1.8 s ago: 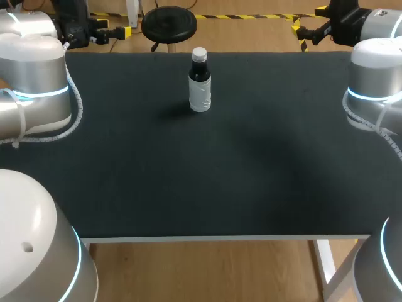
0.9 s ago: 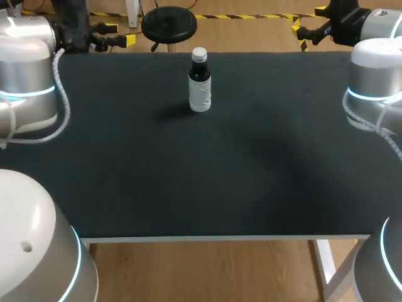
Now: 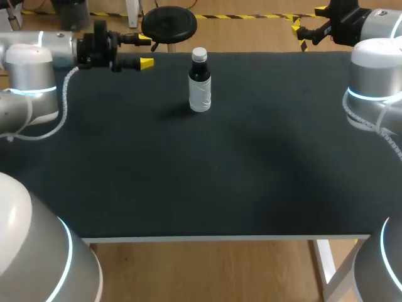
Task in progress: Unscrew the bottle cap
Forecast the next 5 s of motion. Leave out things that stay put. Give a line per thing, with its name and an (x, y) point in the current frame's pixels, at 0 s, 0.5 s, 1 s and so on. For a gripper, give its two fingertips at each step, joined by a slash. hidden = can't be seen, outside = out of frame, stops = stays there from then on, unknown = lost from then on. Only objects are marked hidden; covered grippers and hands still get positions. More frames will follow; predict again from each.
robot's left gripper: (150, 41)/(152, 59) (173, 45)/(172, 63) (187, 48)/(183, 65) (196, 52)/(190, 69) (202, 54)/(195, 71) (207, 55)/(200, 72) (210, 54)/(203, 71) (210, 56)/(205, 68) (207, 56)/(203, 64) (205, 57)/(201, 64) (203, 57)/(200, 64)

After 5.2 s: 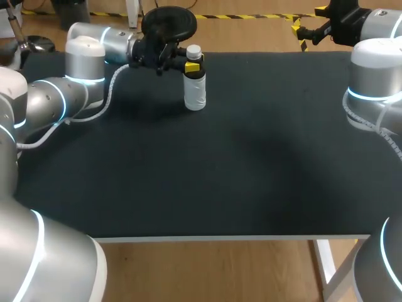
robot's right gripper: (292, 28)/(312, 12) (292, 28)/(312, 12) (279, 28)/(297, 12) (241, 38)/(259, 22) (208, 53)/(225, 36) (188, 59)/(205, 43) (178, 62)/(196, 47) (175, 60)/(192, 45) (178, 55)/(196, 41) (178, 54)/(196, 40) (184, 51)/(192, 45)

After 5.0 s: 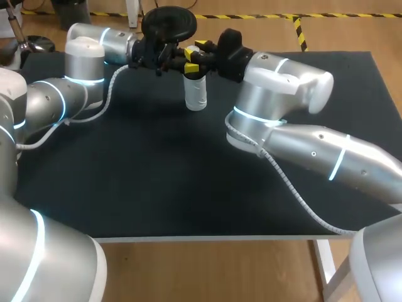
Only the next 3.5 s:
white bottle cap: (193, 52) (192, 52) (192, 53) (192, 54) (191, 54) (194, 52) (193, 46) (224, 45)
robot's right gripper: (184, 51)/(192, 45) (184, 52)/(190, 45) (186, 55)/(188, 48) (187, 56)/(185, 49) (188, 56)/(183, 49) (192, 52)/(187, 46) (191, 46)/(186, 40) (217, 40)/(213, 34)

